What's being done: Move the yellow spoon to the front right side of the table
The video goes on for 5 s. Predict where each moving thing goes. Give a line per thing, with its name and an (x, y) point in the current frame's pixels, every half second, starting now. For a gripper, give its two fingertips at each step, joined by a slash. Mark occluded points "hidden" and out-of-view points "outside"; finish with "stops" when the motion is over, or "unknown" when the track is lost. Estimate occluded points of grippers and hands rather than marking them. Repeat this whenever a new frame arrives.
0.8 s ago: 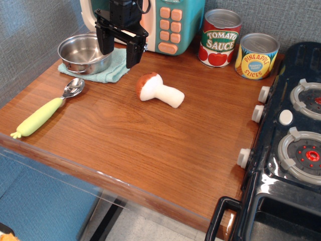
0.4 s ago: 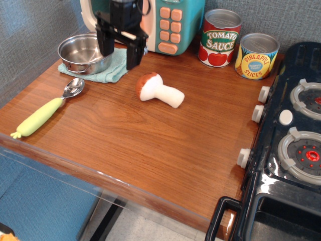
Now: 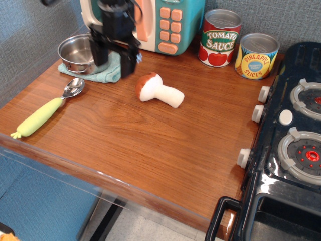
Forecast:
yellow-handled spoon: (47, 110) (47, 110) (47, 110) (47, 110) (48, 110) (51, 108) (49, 110) (73, 117) (137, 131) (174, 139) (177, 141)
black robot gripper: (99, 65)/(126, 77) (60, 84)/(87, 97) (22, 102)/(47, 116) (8, 114)/(33, 128) (11, 120)/(35, 134) (13, 119)/(31, 130) (8, 121)/(24, 132) (30, 131)/(45, 141) (100, 147)/(118, 158) (139, 153)/(161, 166) (133, 144)/(165, 160)

